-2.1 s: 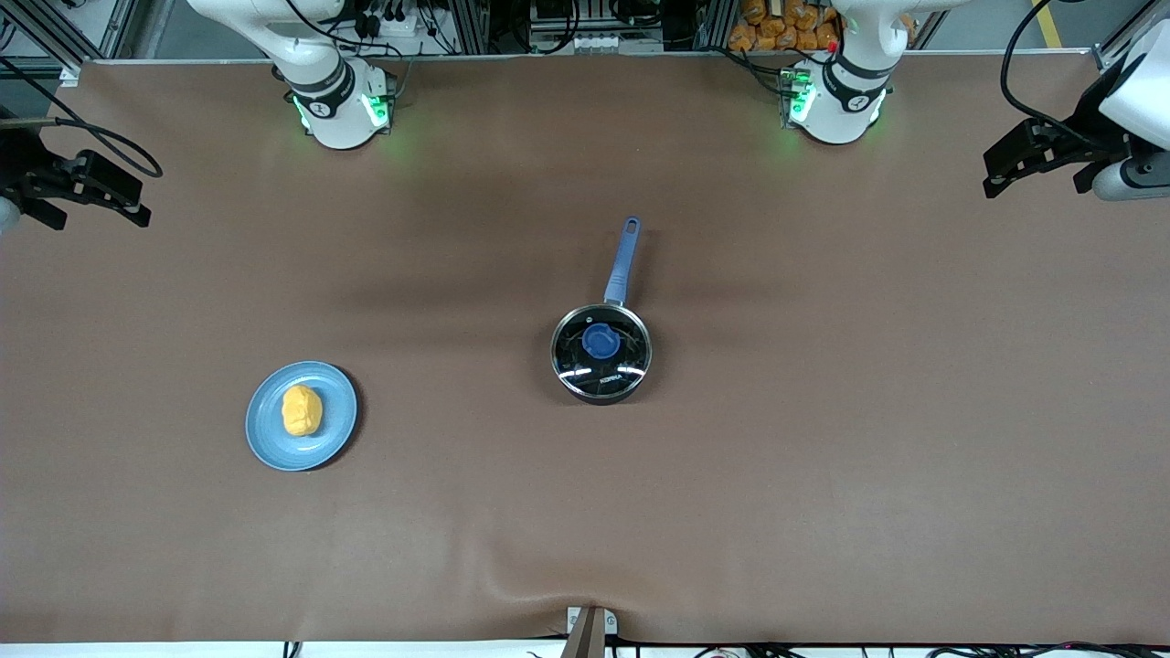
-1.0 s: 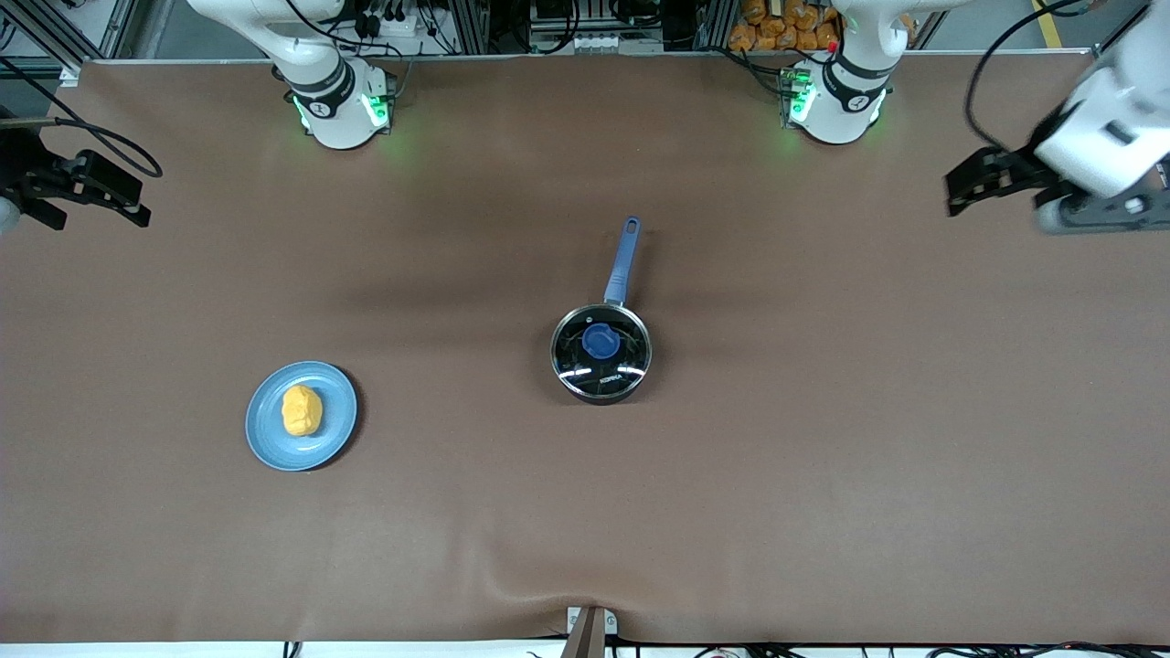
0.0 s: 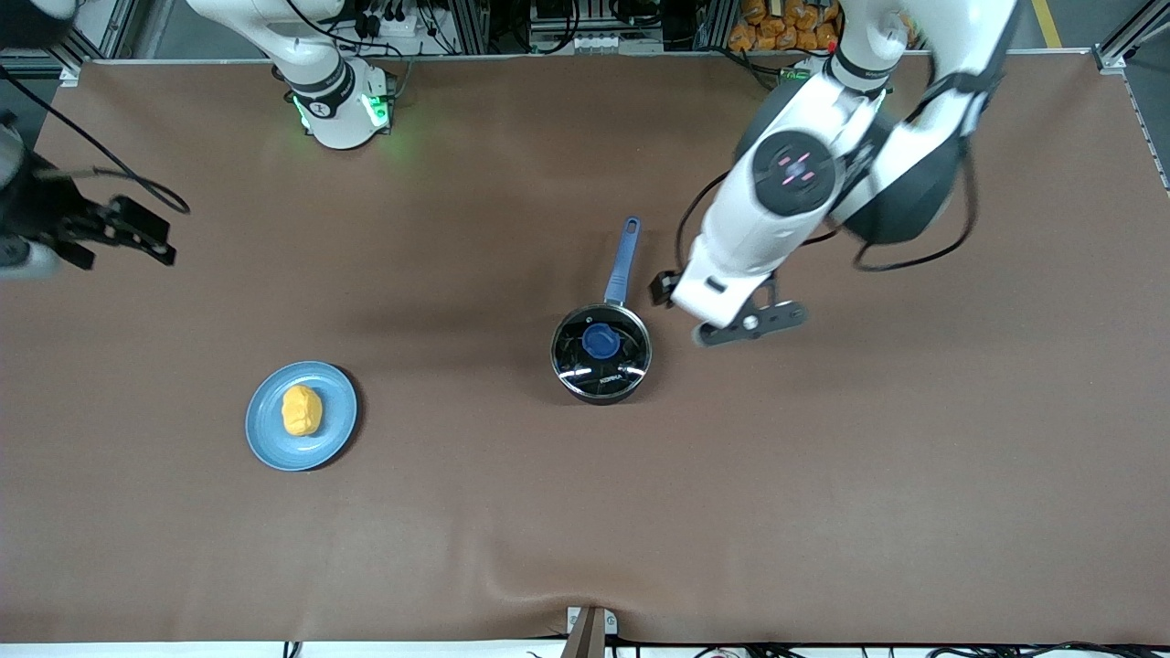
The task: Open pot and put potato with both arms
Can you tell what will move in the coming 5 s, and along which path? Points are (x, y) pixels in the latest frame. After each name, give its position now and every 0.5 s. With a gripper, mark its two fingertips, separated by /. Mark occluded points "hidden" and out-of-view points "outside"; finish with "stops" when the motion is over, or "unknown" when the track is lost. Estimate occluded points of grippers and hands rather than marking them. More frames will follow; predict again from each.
yellow potato: (302, 409) (302, 409) (302, 409) (302, 409) (302, 409) (300, 409) (269, 394) (215, 361) (230, 327) (389, 315) (501, 327)
glass lid with blue knob: (601, 351) (601, 351) (601, 351) (601, 351) (601, 351) (601, 351) (601, 355) (635, 357) (742, 358) (865, 358) (921, 357)
robot's left gripper: (668, 304)/(728, 289) (607, 336)/(658, 315) (590, 357)/(633, 327) (586, 370)/(624, 336) (579, 365)/(617, 332) (579, 363)/(613, 334) (586, 359)/(610, 338) (610, 361)/(637, 338) (728, 363)/(761, 340) (864, 367)/(901, 348) (923, 367)/(956, 347)
robot's right gripper: (97, 264)/(171, 260) (169, 343)/(234, 337) (229, 396)/(285, 391) (248, 408)/(298, 403) (270, 409)/(317, 404) (285, 412)/(322, 408) (278, 404)/(304, 400) (198, 362)/(230, 358) (216, 331)/(251, 327) (384, 312)/(419, 310) (496, 329)/(528, 327)

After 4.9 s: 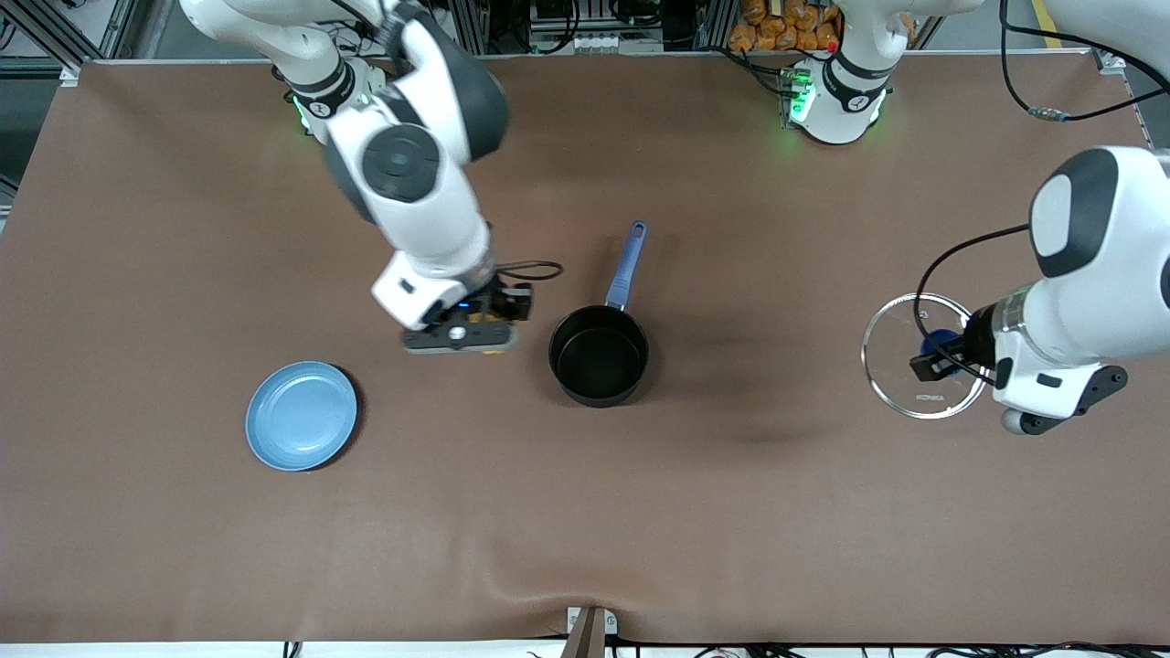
yellow potato: (490, 324) (534, 336) (579, 349) (602, 358) (600, 362) stops
glass lid with blue knob: (927, 356) (903, 359) (879, 361) (863, 362) (856, 364) (849, 365) stops
robot's left gripper: (918, 366)/(952, 346) (904, 369)/(934, 352) (876, 365)/(905, 352) (853, 368)/(881, 358) (846, 366)/(873, 356) (851, 375)/(896, 359) (912, 358)/(965, 337) (974, 328)/(1034, 303) (1044, 276)/(1117, 256) (1045, 267)/(1121, 250) (1048, 250)/(1128, 237)
robot's right gripper: (473, 327)/(506, 325) (562, 343)/(591, 338) (585, 353)/(612, 349) (589, 360)/(614, 356) (585, 360)/(617, 356) (579, 362)/(618, 359) (496, 330)/(546, 331) (307, 267)/(380, 272) (157, 249)/(236, 245) (94, 249)/(173, 245) (97, 248)/(176, 244)

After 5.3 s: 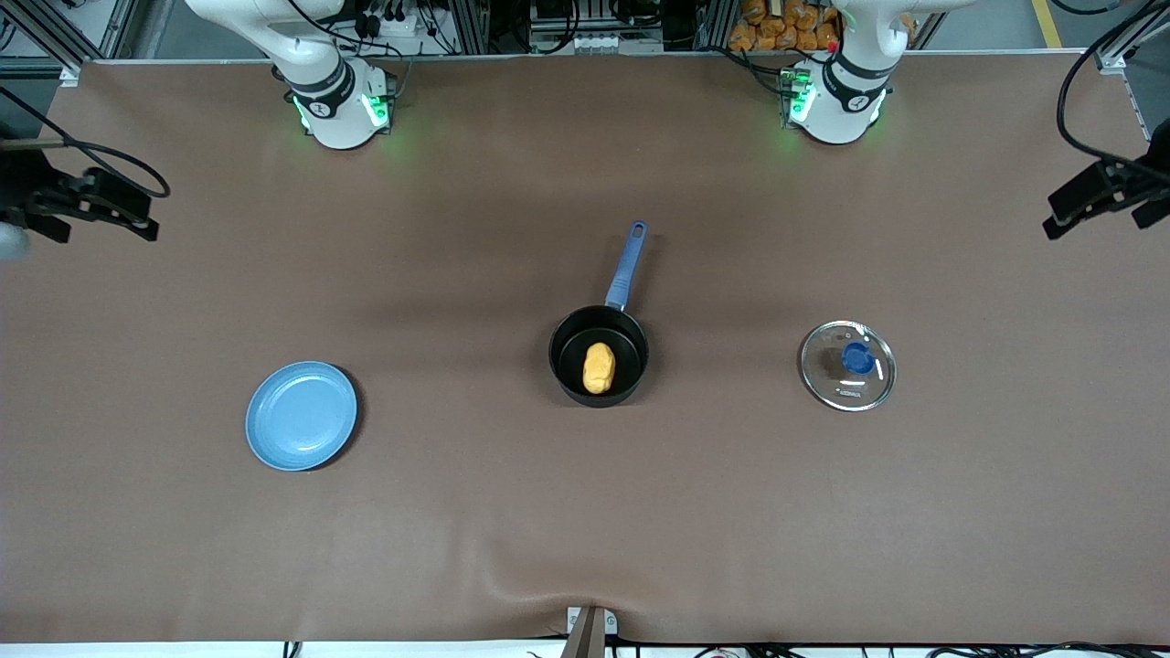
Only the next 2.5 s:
robot's left gripper: (1051, 234)/(1133, 222) (1070, 203)/(1154, 193) (1070, 191)/(1152, 181) (1020, 191)/(1100, 186) (1000, 193)/(1080, 187) (999, 193)/(1080, 188)

